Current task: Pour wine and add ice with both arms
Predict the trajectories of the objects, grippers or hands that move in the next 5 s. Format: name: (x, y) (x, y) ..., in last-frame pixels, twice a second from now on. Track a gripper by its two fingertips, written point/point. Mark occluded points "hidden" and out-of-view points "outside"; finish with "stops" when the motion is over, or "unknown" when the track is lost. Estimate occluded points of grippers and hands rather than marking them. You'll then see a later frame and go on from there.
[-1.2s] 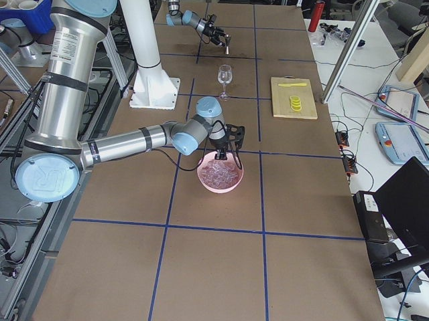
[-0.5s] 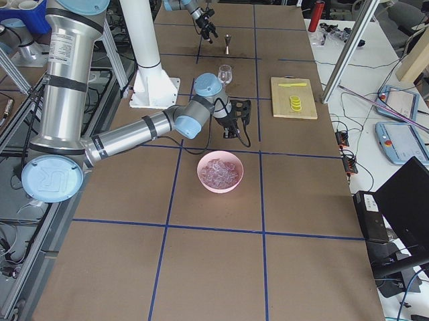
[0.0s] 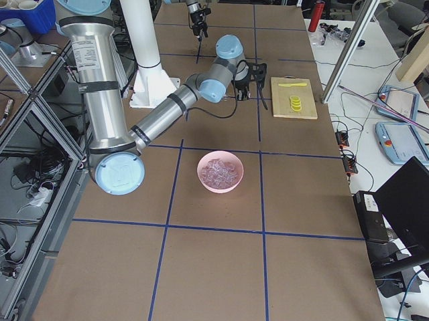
clear ice cube: (243, 99) (234, 83) (226, 68) (223, 67) (222, 67) (223, 68) (223, 70) (224, 79) stops
robot's left gripper: (204, 39)/(198, 43) (201, 33)/(196, 37) (197, 29)/(192, 32) (200, 25)/(194, 29) (210, 17)/(204, 23) (220, 8)/(214, 15) outside/(230, 4) outside outside outside outside
robot's right gripper: (246, 94)/(245, 99) (241, 70)/(240, 75) (229, 65)/(228, 70) (224, 63)/(223, 68) (224, 62)/(223, 66) (224, 62)/(224, 67) (226, 54)/(224, 69) (237, 59)/(235, 74) (252, 84)/(253, 99) (257, 117)/(262, 131) (253, 155)/(260, 172)

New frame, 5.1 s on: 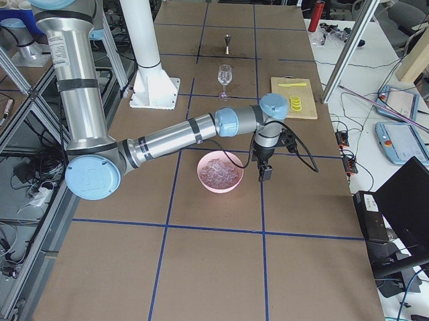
robot's left gripper: outside outside outside stops
robot's right gripper: (253, 160)/(260, 178) (253, 182)/(260, 203) (249, 191)/(255, 213) (251, 192)/(253, 215) (252, 195)/(253, 218) (252, 197)/(252, 221) (252, 198)/(252, 222) (253, 199)/(254, 223) stops

